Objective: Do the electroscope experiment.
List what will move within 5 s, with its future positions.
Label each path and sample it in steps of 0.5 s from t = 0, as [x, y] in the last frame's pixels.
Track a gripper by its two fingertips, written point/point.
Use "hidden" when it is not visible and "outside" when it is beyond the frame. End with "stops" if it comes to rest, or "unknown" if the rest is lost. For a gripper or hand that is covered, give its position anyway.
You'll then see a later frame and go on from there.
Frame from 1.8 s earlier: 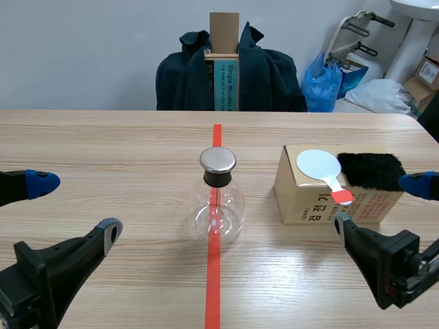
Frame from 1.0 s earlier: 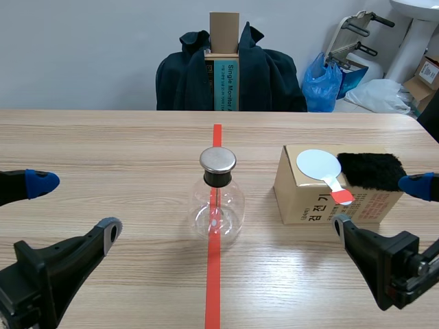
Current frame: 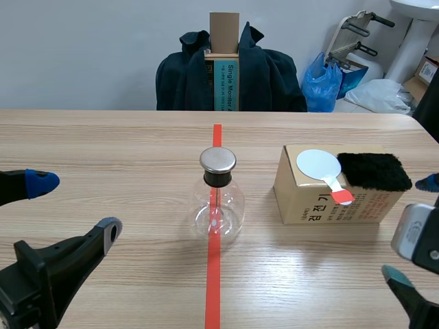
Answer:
white paddle with red-taped handle: [324, 173] [324, 173] [324, 173] [324, 173] [324, 173] [325, 172] [332, 166] [339, 160] [392, 93] hidden hidden
robot's left gripper: [59, 186]/[114, 220] [59, 186]/[114, 220] [59, 186]/[114, 220] [59, 185]/[114, 219] [59, 185]/[114, 219] [59, 185]/[114, 219] [59, 185]/[114, 219] [69, 185]/[104, 208] [74, 205]/[74, 205] [150, 216]/[150, 216] [162, 212]/[162, 212]
robot's right gripper: [388, 261]/[421, 185] [397, 218]/[422, 153] [349, 229]/[367, 177] [339, 212]/[351, 162] [336, 214]/[345, 166] [337, 203]/[341, 180] [339, 191]/[340, 190] [357, 177]/[358, 176] outside outside outside

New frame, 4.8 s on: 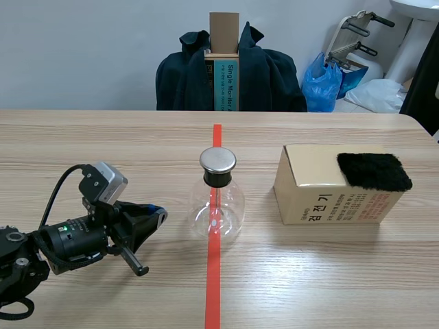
white paddle with red-taped handle: hidden hidden hidden hidden hidden hidden [247, 141] [244, 141] [242, 142] [250, 140] [265, 136]
robot's left gripper: [164, 214]/[164, 214] [167, 215]/[167, 215] [170, 213]/[170, 213] [172, 213]/[172, 213] [181, 217]/[181, 217] stops
robot's right gripper: outside outside outside outside [280, 109]/[280, 108] [277, 143]/[277, 142] [266, 163]/[266, 162] [254, 168]/[254, 167] [254, 168]/[255, 167] [284, 150]/[284, 149] [290, 151]/[291, 150]

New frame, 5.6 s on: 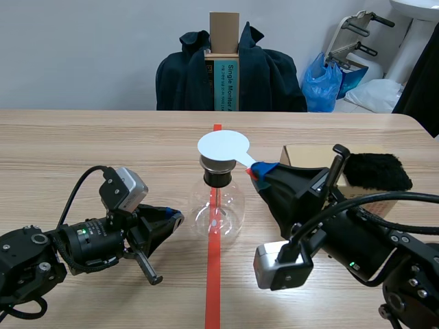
white paddle with red-taped handle: [230, 153] [231, 151] [233, 150] [279, 132] [331, 101] hidden hidden hidden [419, 125] [409, 141] [391, 169]
robot's left gripper: [181, 217]/[181, 217] [181, 217]/[181, 217] [181, 217]/[181, 217] [181, 217]/[181, 217] [181, 217]/[181, 217] [181, 217]/[181, 217] [129, 190]/[150, 233] [73, 189]/[91, 248] [72, 186]/[91, 243] stops
robot's right gripper: [255, 170]/[255, 169] [252, 173]/[252, 172] [259, 167]/[260, 166] [299, 148]/[299, 147] [425, 43]/[427, 41] outside outside outside outside [413, 158]/[414, 157] [402, 185]/[403, 185]

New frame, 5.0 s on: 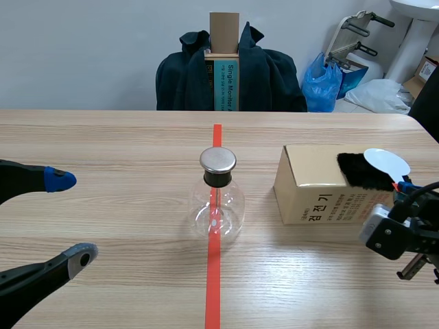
white paddle with red-taped handle: [391, 169] [367, 175] [358, 177] [366, 176] [381, 176] [384, 177] [376, 177] [392, 133] [415, 77] [438, 22] hidden
robot's left gripper: [72, 185]/[91, 242] [74, 188]/[94, 245] [74, 188]/[94, 245] [74, 188]/[94, 245] [75, 188]/[94, 245] [75, 189]/[94, 246] [75, 190]/[95, 247] [75, 190]/[95, 247] [75, 190]/[95, 248] [75, 191]/[95, 250] [113, 243]/[113, 243]
robot's right gripper: [402, 185]/[403, 185] [385, 197]/[386, 196] [372, 205]/[373, 204] [390, 202]/[390, 201] [374, 200]/[375, 199] [402, 204]/[403, 203] [385, 202]/[386, 201] [388, 202]/[389, 201] [397, 185]/[398, 184] outside outside

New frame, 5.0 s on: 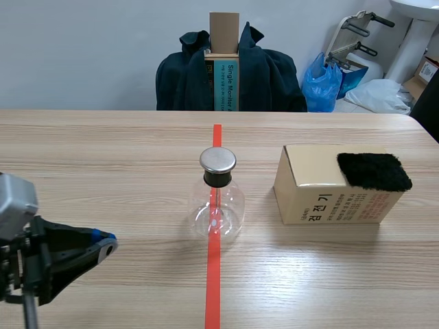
white paddle with red-taped handle: hidden hidden hidden hidden [259, 85] [260, 125] [251, 134] [241, 143] [232, 149] [223, 155] [248, 144]
robot's left gripper: [113, 243]/[113, 243] [159, 214]/[159, 214] [165, 213]/[165, 213] stops
robot's right gripper: outside outside outside outside [273, 103]/[274, 102] [276, 144]/[277, 143] [279, 156]/[279, 155] [268, 166]/[268, 165] [246, 174]/[246, 173] [244, 175]/[244, 174] [266, 163]/[266, 162]

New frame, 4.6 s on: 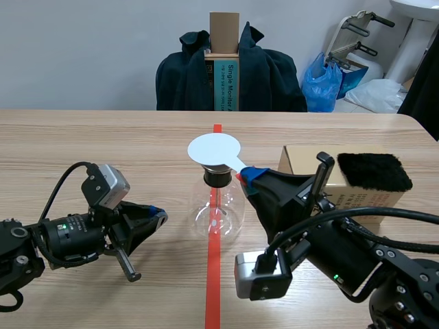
white paddle with red-taped handle: [221, 156] [255, 141] [278, 136] [229, 151] [223, 155] [245, 145] [288, 134] [275, 139] [248, 147] [221, 156] [221, 156]
robot's right gripper: [245, 175]/[245, 174] [272, 160]/[272, 159] [292, 153]/[293, 152] [251, 171]/[252, 170] [245, 175]/[245, 174] [260, 165]/[261, 164] [303, 151]/[304, 150] [288, 154]/[288, 154] [247, 174]/[247, 173] stops

